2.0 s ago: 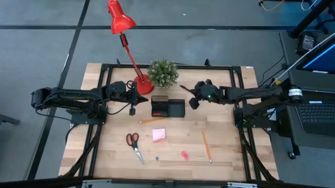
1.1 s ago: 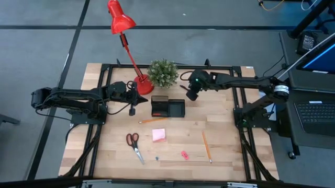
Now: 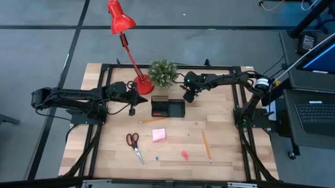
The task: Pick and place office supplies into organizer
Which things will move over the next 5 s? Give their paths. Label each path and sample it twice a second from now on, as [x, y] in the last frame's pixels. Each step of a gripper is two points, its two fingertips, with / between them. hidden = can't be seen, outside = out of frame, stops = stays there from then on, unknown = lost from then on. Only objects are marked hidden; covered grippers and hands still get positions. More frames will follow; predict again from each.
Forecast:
black pen: [190, 91] [190, 91] [190, 91] [190, 91] [190, 90] [193, 92] [195, 89] [190, 91] [183, 95] [176, 99] [176, 99]
robot's right gripper: [187, 93]/[190, 89] [188, 93]/[191, 89] [189, 93]/[191, 90] [190, 93]/[191, 91] [190, 92]/[191, 91] [194, 93]/[194, 92] [194, 90]/[194, 90] [189, 92]/[190, 91] [180, 96]/[180, 95] [175, 99]/[175, 98] [175, 98]/[175, 97]

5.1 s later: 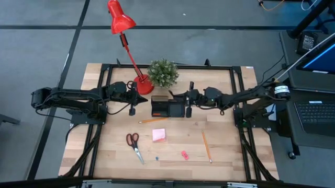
black pen: [176, 99] [164, 98] [160, 99] [160, 99] stops
robot's left gripper: [148, 101]/[148, 101] [148, 101]/[148, 101] [148, 100]/[148, 100] [144, 97]/[144, 97] [144, 97]/[144, 97] [144, 96]/[144, 97] [144, 96]/[144, 97] [144, 96]/[144, 97] [144, 97]/[144, 97] [145, 104]/[145, 104] [145, 112]/[145, 112]
robot's right gripper: [173, 98]/[173, 97] [162, 97]/[162, 96] [157, 97]/[157, 96] [156, 98]/[156, 97] [156, 99]/[156, 98] [156, 98]/[157, 97] [156, 97]/[157, 95] [157, 96]/[158, 92] [159, 98]/[160, 95] [170, 103]/[170, 103] [173, 111]/[173, 111]

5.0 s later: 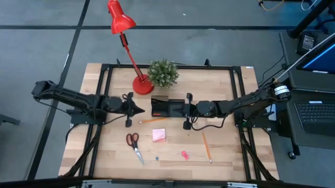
orange pencil: [153, 120] [153, 120] [153, 120] [153, 120] [153, 120] [153, 120] [153, 120] [153, 121] [152, 121] [151, 115] [148, 107]
robot's left gripper: [145, 112]/[145, 112] [148, 117]/[148, 117] [147, 119]/[147, 120] [147, 118]/[148, 123] [149, 119]/[150, 124] [148, 119]/[149, 123] [147, 120]/[148, 123] [147, 122]/[147, 122] [147, 121]/[147, 122] [145, 116]/[145, 117] [141, 107]/[141, 108]
robot's right gripper: [173, 111]/[173, 111] [176, 109]/[176, 109] [185, 106]/[185, 106] stops

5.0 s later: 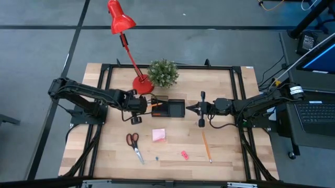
orange pencil: [148, 107] [150, 101] hidden hidden [150, 91] [150, 93] [150, 93] [152, 95] [156, 98] stops
robot's left gripper: [141, 107]/[141, 108] [135, 100]/[135, 100] [139, 95]/[139, 95] [142, 90]/[142, 90] [144, 91]/[143, 91] [146, 91]/[145, 92] [146, 91]/[146, 92] [147, 91]/[146, 93] [149, 92]/[148, 94] [144, 91]/[144, 91] [142, 99]/[142, 99]

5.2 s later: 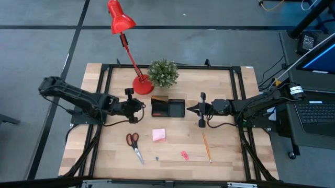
robot's right gripper: [187, 109]/[187, 109] [190, 111]/[190, 108] [196, 113]/[197, 107] [199, 123]/[199, 115] [199, 126]/[198, 119] [197, 128]/[196, 121] [198, 128]/[196, 122] [197, 127]/[196, 123] [197, 127]/[196, 123] [196, 126]/[196, 124] [194, 126]/[194, 124]

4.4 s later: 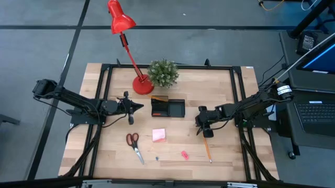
robot's right gripper: [196, 126]/[196, 124] [195, 126]/[194, 124] [190, 126]/[190, 123] [181, 121]/[180, 119] [173, 119]/[173, 116] [163, 114]/[163, 112] [161, 112]/[162, 109] stops

